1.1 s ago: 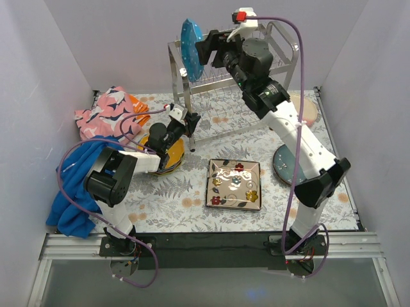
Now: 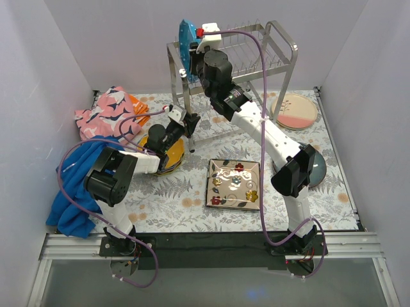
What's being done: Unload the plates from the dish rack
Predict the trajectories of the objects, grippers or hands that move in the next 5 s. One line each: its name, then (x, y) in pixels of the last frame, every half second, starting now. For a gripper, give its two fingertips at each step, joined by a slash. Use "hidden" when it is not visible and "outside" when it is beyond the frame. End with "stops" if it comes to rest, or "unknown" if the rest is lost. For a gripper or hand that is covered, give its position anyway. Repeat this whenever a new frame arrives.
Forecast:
blue polka-dot plate: (190, 51) (192, 42) (224, 26) (244, 26) (243, 28) (240, 35) (237, 45) (233, 68) (225, 96) (197, 148) (184, 148)
robot's left gripper: (196, 114)/(199, 116) (197, 114)/(200, 115) (197, 114)/(200, 116) (196, 113)/(200, 115) (196, 113)/(199, 115) (195, 116)/(199, 119) (188, 119)/(199, 124) (181, 117)/(194, 123) (150, 108)/(167, 104) (137, 110)/(155, 104) (123, 121)/(142, 116)
robot's right gripper: (191, 51)/(197, 50) (194, 42)/(200, 41) (224, 25)/(230, 26) (252, 27)/(255, 30) (250, 25)/(252, 29) (251, 36)/(252, 40) (248, 45)/(248, 49) (249, 49)/(248, 53) (241, 93)/(241, 96) (204, 147)/(205, 149) (175, 151)/(178, 153)

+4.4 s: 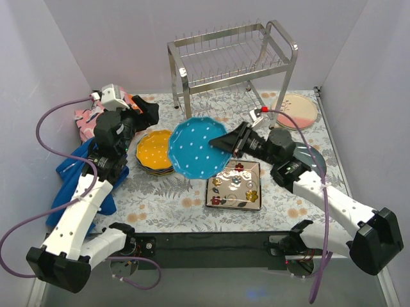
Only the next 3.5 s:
blue polka-dot plate: (199, 148) (185, 148) (171, 148) (163, 148) (165, 149) (163, 149) (161, 147) (160, 146)
robot's left gripper: (138, 110)/(156, 104) (125, 119)/(144, 114) (122, 128)/(141, 123) (120, 128)/(140, 124) (123, 128)/(143, 125) (123, 128)/(142, 125) (124, 128)/(143, 125) (133, 128)/(152, 128)
robot's right gripper: (209, 140)/(210, 142) (177, 154)/(180, 156) (168, 144)/(170, 146) (170, 143)/(174, 146) (175, 144)/(182, 149) (183, 147)/(187, 149) (183, 148)/(183, 148) (186, 153)/(187, 153)

